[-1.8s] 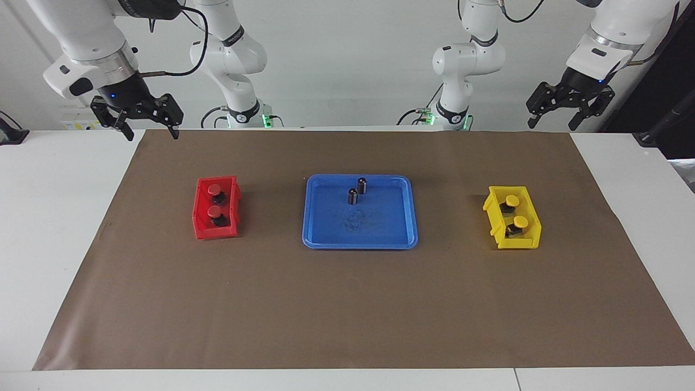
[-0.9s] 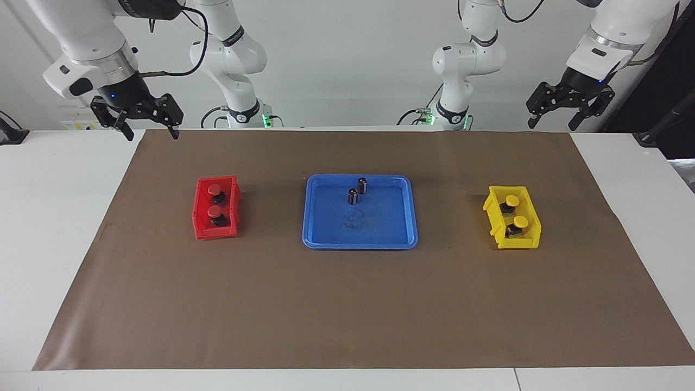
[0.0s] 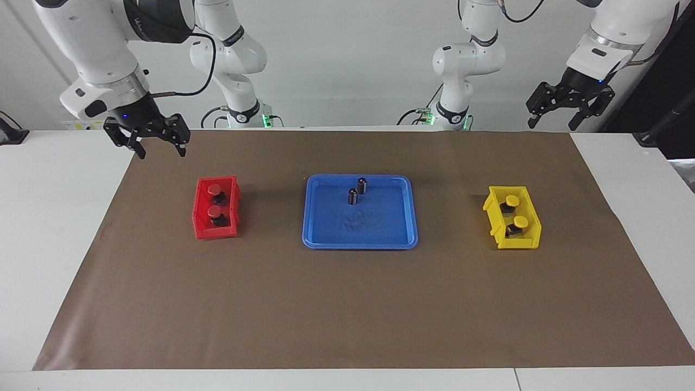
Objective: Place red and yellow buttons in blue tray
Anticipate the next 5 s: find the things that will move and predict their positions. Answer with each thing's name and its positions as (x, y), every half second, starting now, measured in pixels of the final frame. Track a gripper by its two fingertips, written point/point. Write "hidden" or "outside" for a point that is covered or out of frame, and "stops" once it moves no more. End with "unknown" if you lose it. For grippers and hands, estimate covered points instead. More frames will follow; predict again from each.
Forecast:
red push button: (217, 216) (217, 216) (217, 216) (217, 216) (217, 216) (217, 216) (217, 216) (217, 216) (213, 212) (218, 204) (284, 208)
robot's left gripper: (534, 126)/(572, 127) (534, 126)/(572, 127) (534, 126)/(572, 127) (532, 124)/(570, 125) (530, 123)/(567, 124) (526, 158)/(560, 158) (527, 179)/(559, 179) (525, 198)/(553, 198) (528, 211)/(551, 208) (522, 218)/(543, 215) (518, 224)/(538, 221)
robot's right gripper: (144, 155)/(181, 154) (177, 198)/(207, 196) (197, 213)/(224, 210) (201, 215)/(226, 212) (201, 216)/(225, 213) (203, 216)/(226, 214) (204, 215)/(226, 213) (208, 215)/(222, 213) (204, 211)/(218, 209) (201, 201)/(217, 198) (278, 207)/(294, 205)

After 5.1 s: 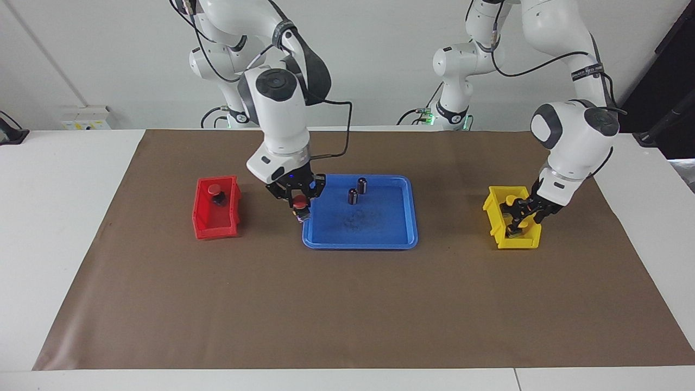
red push button: (301, 210) (343, 216) (353, 222) stops
yellow push button: (517, 226) (517, 226) (517, 227) (526, 209) (509, 194) (428, 190) (393, 212) (376, 217) stops
robot's left gripper: (517, 225)/(537, 222) (513, 225)/(532, 222) (515, 225)/(527, 223) (519, 216)/(531, 214) (513, 190)/(526, 187) (419, 188)/(431, 185) (384, 213)/(396, 210) (371, 215)/(382, 211) (368, 219)/(382, 214) (367, 218)/(384, 213) (430, 212)/(459, 201)
robot's right gripper: (292, 206)/(307, 205) (337, 211)/(351, 212) (347, 218)/(360, 218) (342, 220)/(365, 220) (294, 221)/(321, 221) (200, 198)/(228, 196) (198, 193)/(223, 191) stops

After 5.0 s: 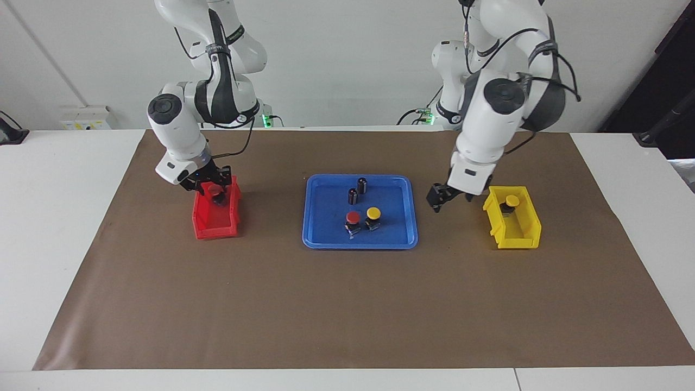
red push button: (217, 195) (217, 195) (217, 195) (217, 194) (229, 192) (262, 202) (296, 212) (324, 222) stops
yellow push button: (509, 205) (509, 205) (509, 205) (509, 205) (509, 204) (509, 196) (508, 189) (491, 185) (434, 199) (405, 212) (400, 217)
robot's left gripper: (440, 210)/(470, 200) (544, 199)/(573, 196) (518, 203)/(541, 202) (509, 202)/(531, 201) (506, 204)/(528, 203) (505, 204)/(524, 203) (513, 201)/(525, 200) (494, 181)/(507, 179) (430, 197)/(442, 194) (402, 211)/(414, 207) (396, 218)/(408, 214)
robot's right gripper: (204, 194)/(225, 191) (206, 194)/(227, 190) (208, 193)/(226, 190) (208, 191)/(221, 189) (229, 187)/(244, 185) (302, 201)/(317, 200) (313, 211)/(326, 210) (317, 217)/(330, 215) (304, 219)/(333, 217) (237, 199)/(273, 202) (174, 158)/(213, 162)

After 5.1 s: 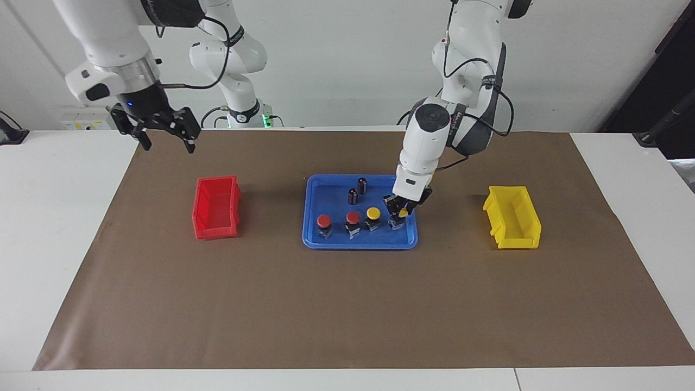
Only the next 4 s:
robot's left gripper: (396, 218)/(408, 214) (397, 218)/(408, 214) (393, 218)/(404, 214) (391, 218)/(405, 214) (390, 219)/(407, 213) (419, 213)/(449, 205) (479, 198)/(511, 190) (535, 156)/(571, 152) (533, 152)/(569, 150)
robot's right gripper: (150, 148)/(190, 151) (112, 136)/(154, 138) stops

